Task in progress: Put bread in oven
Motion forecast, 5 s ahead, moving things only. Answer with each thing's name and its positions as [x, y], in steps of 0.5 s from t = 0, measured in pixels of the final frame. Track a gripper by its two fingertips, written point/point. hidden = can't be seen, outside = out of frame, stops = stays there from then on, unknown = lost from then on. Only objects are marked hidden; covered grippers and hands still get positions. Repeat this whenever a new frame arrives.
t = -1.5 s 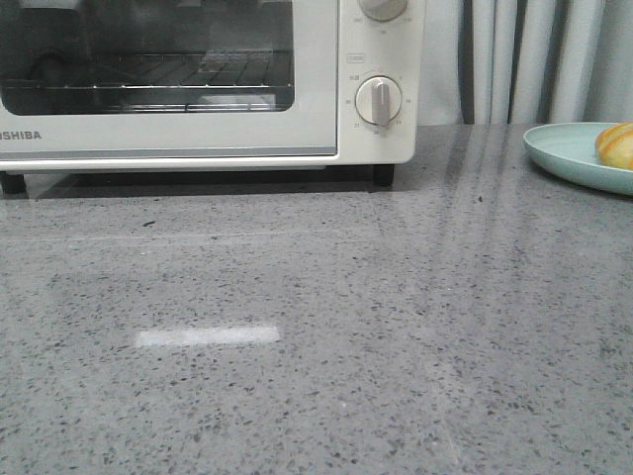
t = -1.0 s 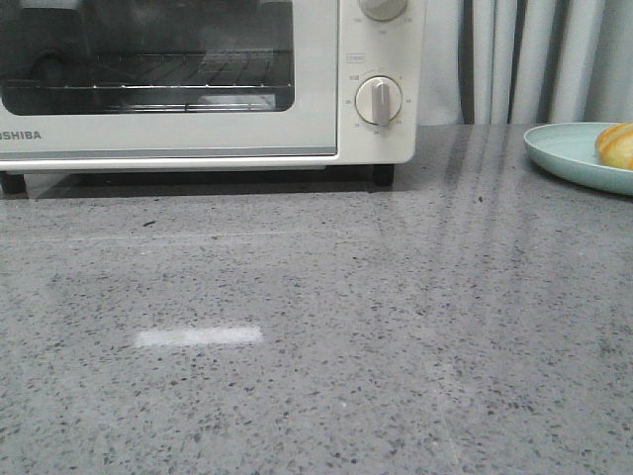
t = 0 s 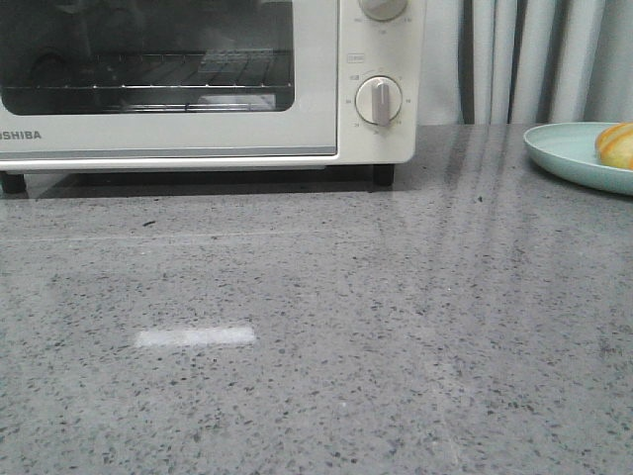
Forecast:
oven door with glass window: [166, 77] [166, 77] [166, 77] [166, 77] [166, 77] [165, 78] [164, 109] [164, 181] [164, 210] stops
left gripper: outside outside outside outside outside outside outside [73, 213]/[86, 182] [61, 210]/[73, 180] outside outside

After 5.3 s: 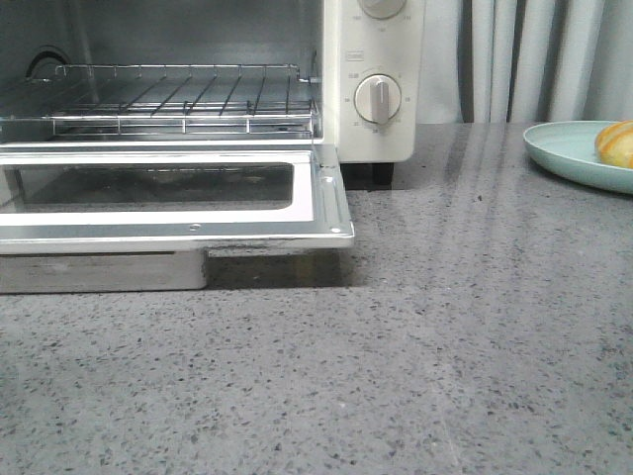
golden croissant bread: [618, 145] [618, 145] [621, 140] [620, 83] [455, 78] [290, 72] [125, 66] [163, 67] [169, 64] stops
right gripper: outside outside [631, 143]/[623, 112] [631, 81]/[627, 46] [479, 90]/[467, 57] [327, 100]/[308, 68] [174, 109]/[148, 79] [197, 106]/[179, 76] [166, 82]/[190, 53] [121, 53]/[197, 26] outside

